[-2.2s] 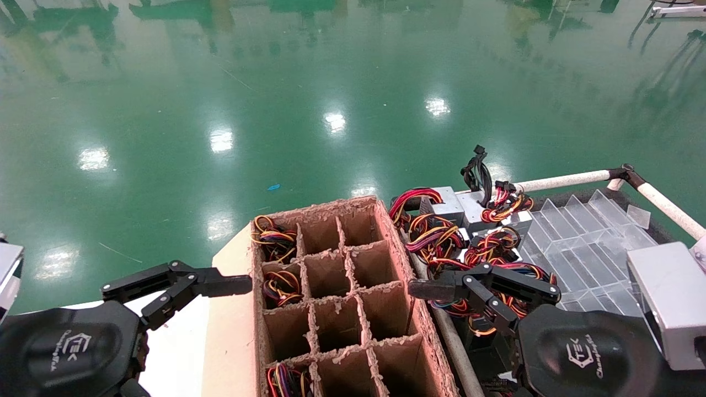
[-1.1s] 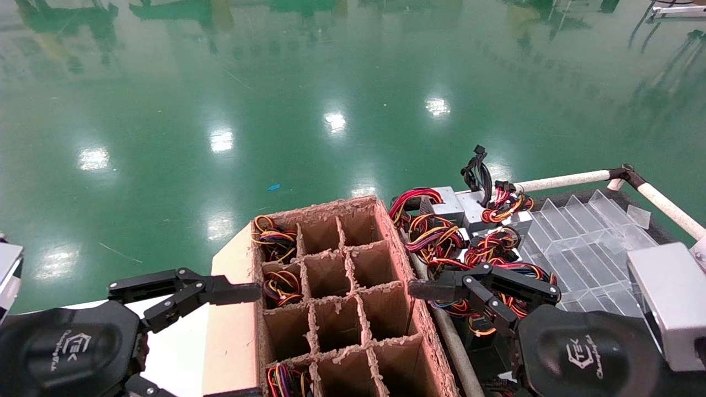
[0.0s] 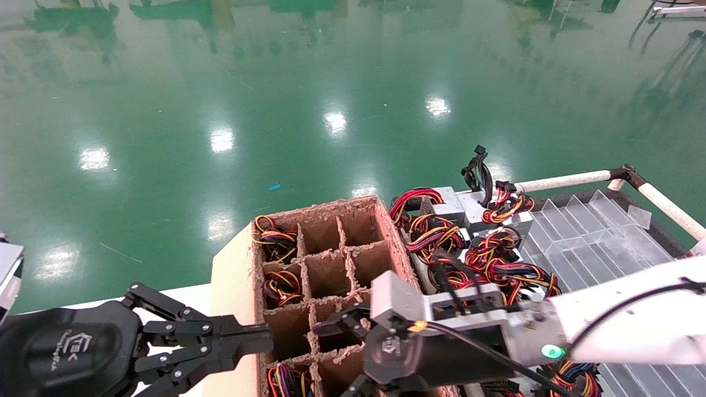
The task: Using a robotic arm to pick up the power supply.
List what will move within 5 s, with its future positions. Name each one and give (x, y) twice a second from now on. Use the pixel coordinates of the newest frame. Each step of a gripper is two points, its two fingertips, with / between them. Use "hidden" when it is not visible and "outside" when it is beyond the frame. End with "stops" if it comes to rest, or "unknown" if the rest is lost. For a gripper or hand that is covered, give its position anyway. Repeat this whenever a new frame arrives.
grey power supply with coloured cables: (290, 388) (290, 388) (290, 388) (290, 388) (289, 388) (292, 375) (315, 322) (385, 180) (464, 159) (538, 157) (611, 163)
robot's left gripper: (272, 341)/(272, 327) (272, 337)/(272, 331) (272, 344)/(271, 325) (267, 367)/(266, 306) (254, 396)/(256, 289) outside/(251, 283) stops
robot's right gripper: outside/(320, 348) outside/(304, 361) outside/(293, 374) outside/(292, 388) outside (292, 369)/(293, 366) (318, 259)/(319, 256) (394, 123)/(394, 120) (491, 55)/(492, 52) (582, 43)/(584, 40) (637, 93)/(638, 90)

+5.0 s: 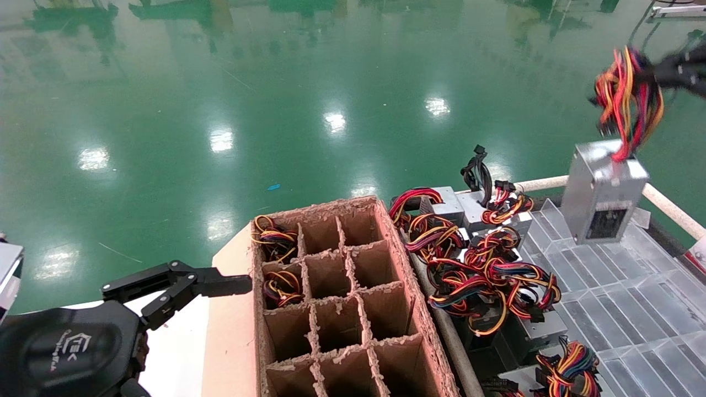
grey power supply with coloured cables: (611, 163) (599, 208) (565, 232) (536, 229) (536, 227) (540, 228) (546, 230) (556, 234) (554, 239) (547, 242) (543, 242)
robot's right gripper: (637, 93)/(638, 90) (624, 157)/(625, 154) (568, 177)/(569, 175) (538, 188)/(539, 186) (539, 185)/(540, 183) (553, 190)/(554, 189) (573, 187)/(575, 185) (584, 194)/(586, 193) (575, 203)/(577, 202) (565, 208)/(566, 206) (561, 202)/(567, 198)

